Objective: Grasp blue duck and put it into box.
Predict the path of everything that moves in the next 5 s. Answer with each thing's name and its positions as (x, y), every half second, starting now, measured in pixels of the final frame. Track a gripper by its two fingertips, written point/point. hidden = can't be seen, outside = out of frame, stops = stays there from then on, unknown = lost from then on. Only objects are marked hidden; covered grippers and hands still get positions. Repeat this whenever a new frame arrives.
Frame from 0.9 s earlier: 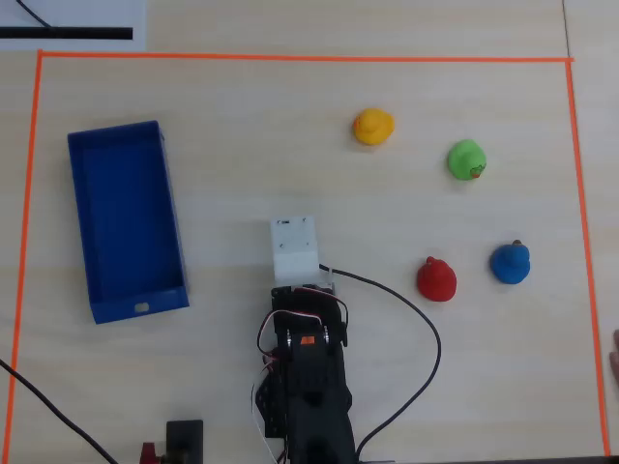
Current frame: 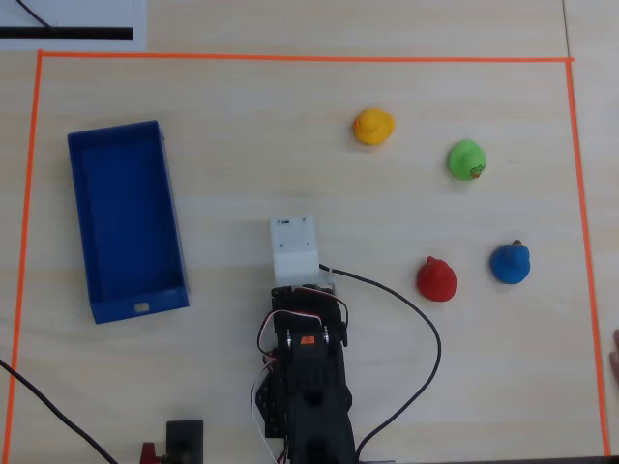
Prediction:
gripper: (301, 290)/(295, 290) (301, 290)/(295, 290) (301, 290)/(295, 290) (301, 290)/(295, 290) (303, 290)/(297, 290) (303, 290)/(286, 291) (325, 267)/(312, 264) (416, 184)/(377, 158) (501, 190)/(466, 154) (541, 215)/(509, 179) (562, 240)/(529, 204)

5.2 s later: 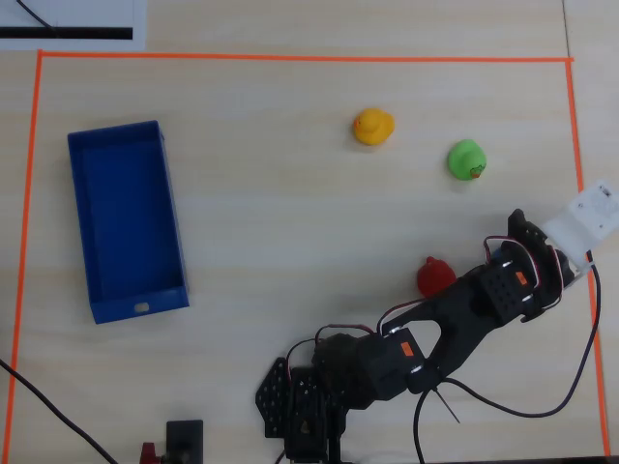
blue rubber duck: (510, 263) hidden hidden hidden hidden hidden hidden hidden (153, 222) stops
gripper: (560, 250)/(528, 214) (543, 264)/(511, 230) (536, 274)/(506, 241) (530, 265)/(525, 259) (492, 178)/(489, 171) (227, 182)/(221, 178) (127, 235)/(119, 234) (163, 212)/(127, 203) (261, 200)/(261, 200) (289, 234)/(289, 234) (295, 284)/(295, 284)

